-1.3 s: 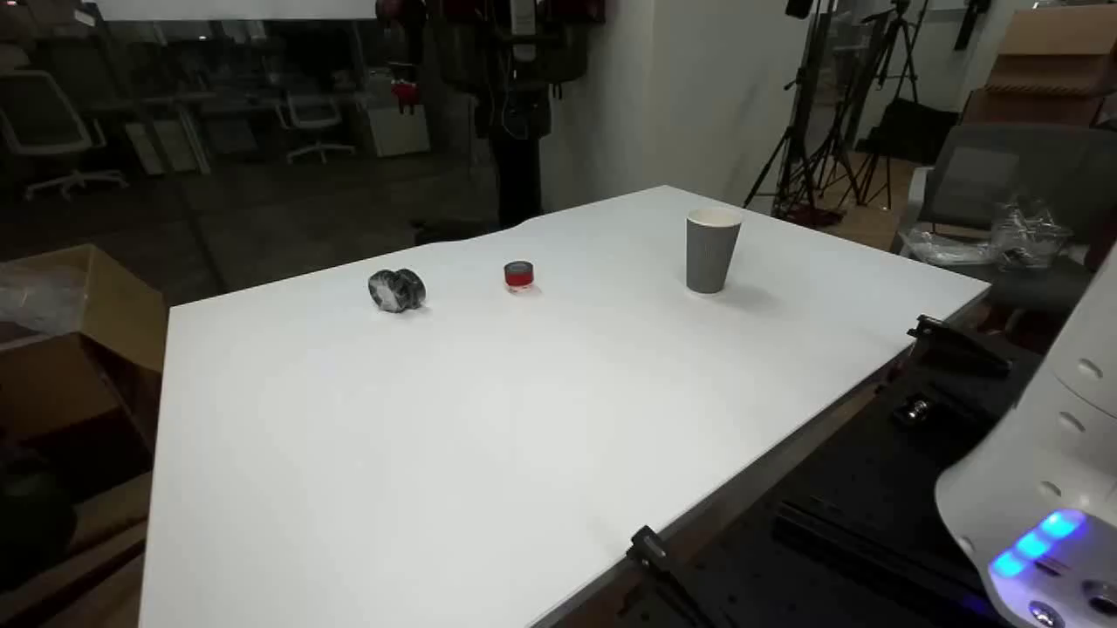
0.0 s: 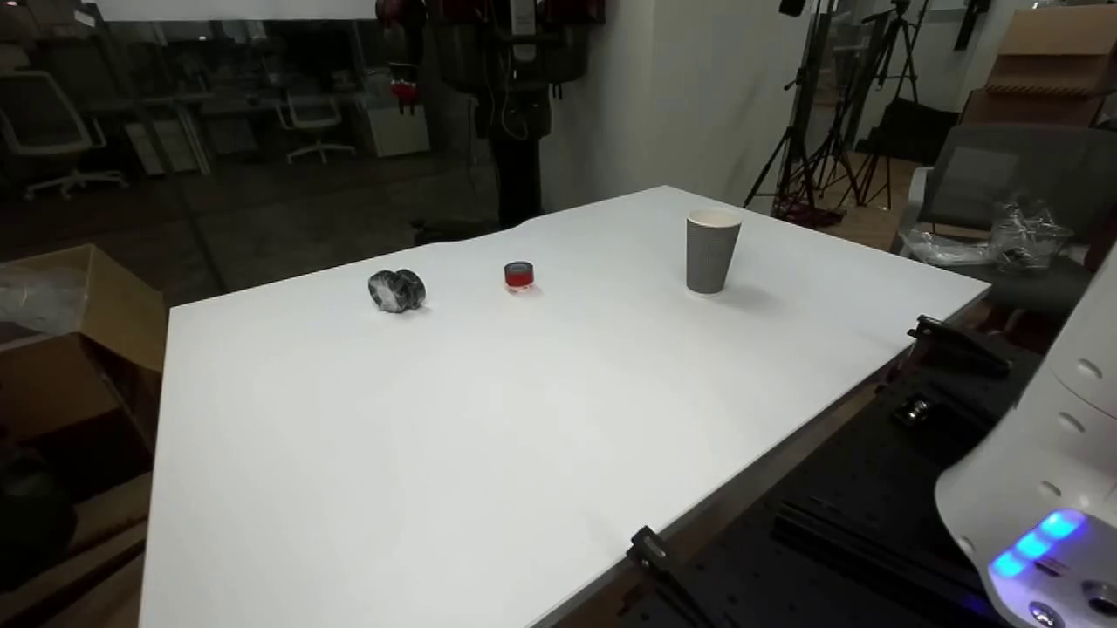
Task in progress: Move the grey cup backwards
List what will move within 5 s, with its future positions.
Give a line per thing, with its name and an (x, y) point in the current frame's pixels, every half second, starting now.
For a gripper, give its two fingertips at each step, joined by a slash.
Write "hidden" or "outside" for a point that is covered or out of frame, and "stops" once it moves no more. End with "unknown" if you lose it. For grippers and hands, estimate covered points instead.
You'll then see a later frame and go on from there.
black robot gripper: (791, 14)/(843, 5) (755, 51)/(801, 53) (745, 82)/(792, 82) (726, 116)/(771, 111) (707, 147)/(749, 138) (684, 174)/(722, 163) (668, 199)/(702, 187) (668, 215)/(702, 206) (672, 227)/(707, 220) (682, 238)/(704, 231) (695, 237)/(700, 234)

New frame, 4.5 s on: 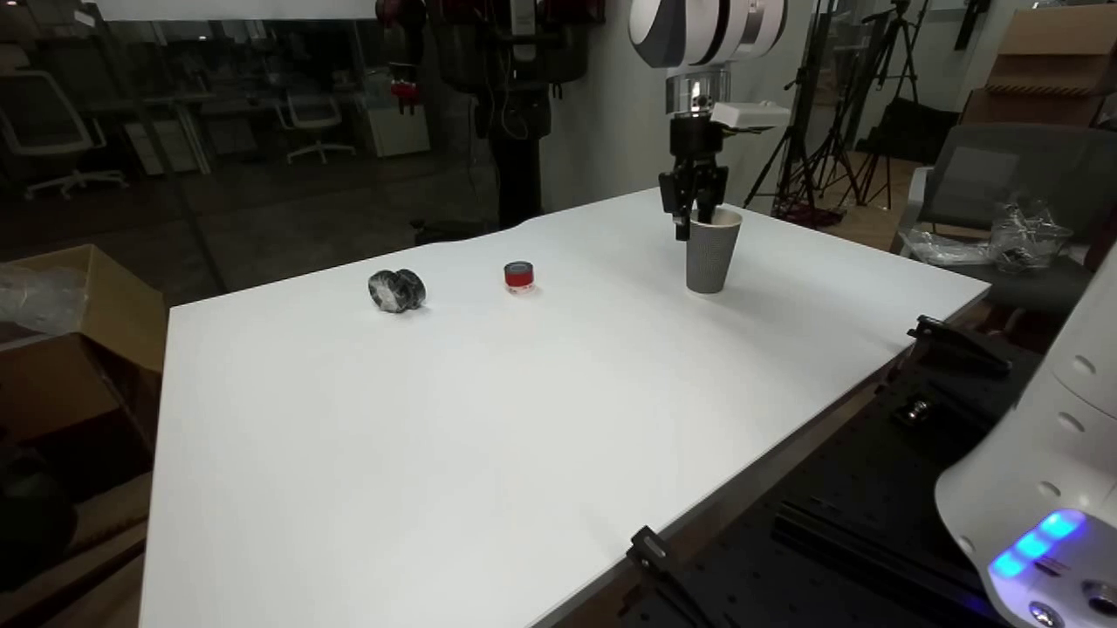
grey paper cup: (710, 249) (711, 249) (702, 246) (672, 215) (643, 202) (620, 210) (610, 215) (613, 221) (615, 226) stops
black robot gripper: (682, 239)/(703, 232) (694, 236)/(700, 233) (689, 225)/(695, 222) (658, 193)/(663, 190) (627, 181)/(633, 178) (605, 194)/(610, 190) (594, 200)/(600, 197) (597, 204)/(602, 201) (599, 208)/(605, 204) (594, 207)/(608, 202) (584, 203)/(613, 195)

